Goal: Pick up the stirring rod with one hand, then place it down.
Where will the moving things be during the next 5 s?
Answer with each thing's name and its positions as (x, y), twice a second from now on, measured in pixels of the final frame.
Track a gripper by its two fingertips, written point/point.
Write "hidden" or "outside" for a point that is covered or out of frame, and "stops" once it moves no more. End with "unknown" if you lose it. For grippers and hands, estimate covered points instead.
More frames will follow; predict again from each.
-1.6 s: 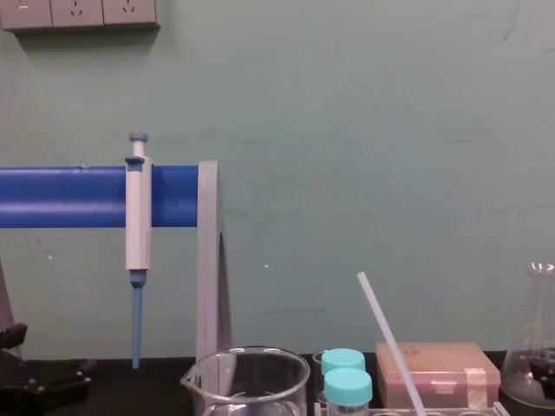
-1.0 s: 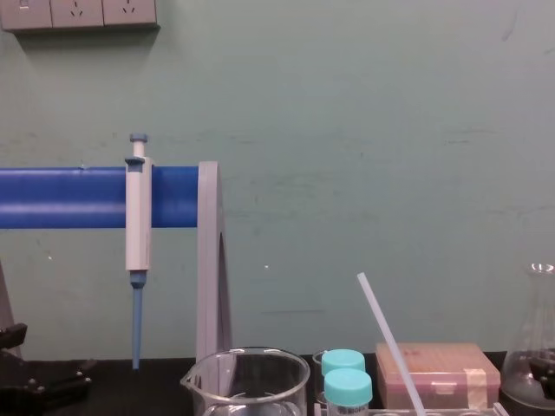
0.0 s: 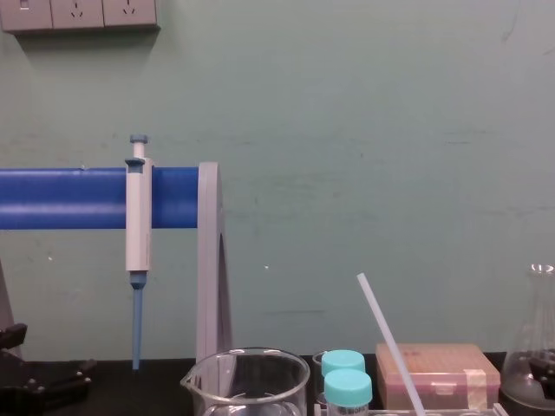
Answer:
white translucent stirring rod: (404, 373) (404, 373) (404, 373) (404, 373) (404, 373) (404, 373) (404, 373) (403, 364) (412, 316) (429, 244) (443, 187)
right black gripper: (545, 381)/(532, 366) (470, 353)/(473, 341) (395, 325)/(414, 317) (321, 296)/(356, 293) (326, 319)/(360, 312) (332, 320)/(359, 313) (344, 316)/(358, 313) (352, 302)/(359, 300) (369, 248)/(375, 245) (395, 171)/(401, 168) (416, 109)/(423, 106)

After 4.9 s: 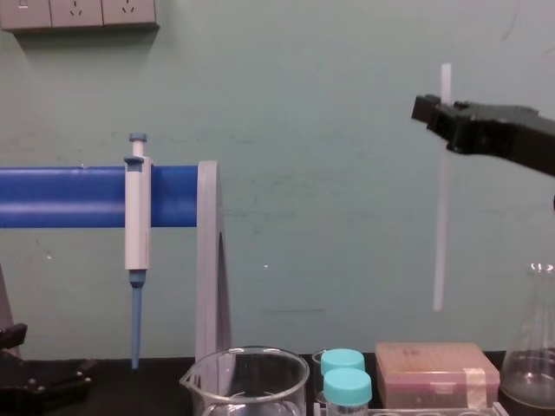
white translucent stirring rod: (442, 187) (445, 188) (448, 188) (448, 188) (448, 190) (446, 190) (445, 191) (445, 212) (440, 262) (431, 310) (427, 347)
right black gripper: (415, 109)/(422, 106) (418, 109)/(424, 106) (420, 109)/(426, 106) (420, 110)/(426, 107) (420, 112)/(426, 108) (418, 112)/(424, 109) (417, 114)/(423, 110) (414, 132)/(421, 129) (404, 180)/(411, 175) (393, 228)/(400, 223) (388, 272)/(395, 267)

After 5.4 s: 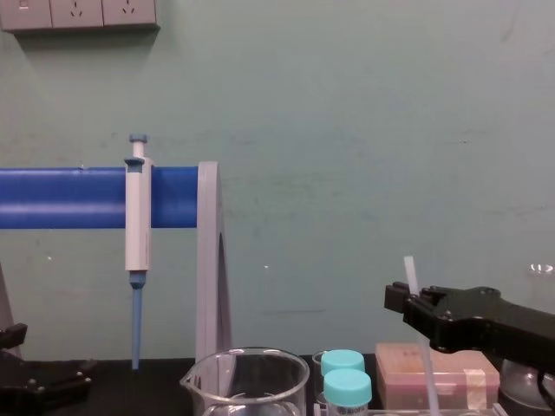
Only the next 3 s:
white translucent stirring rod: (427, 366) (423, 366) (407, 373) stops
right black gripper: (388, 298)/(395, 293) (385, 298)/(395, 291) (369, 301)/(402, 285) (422, 313)/(441, 300) (475, 326)/(480, 315) (517, 335)/(511, 325) (515, 328)/(511, 317)

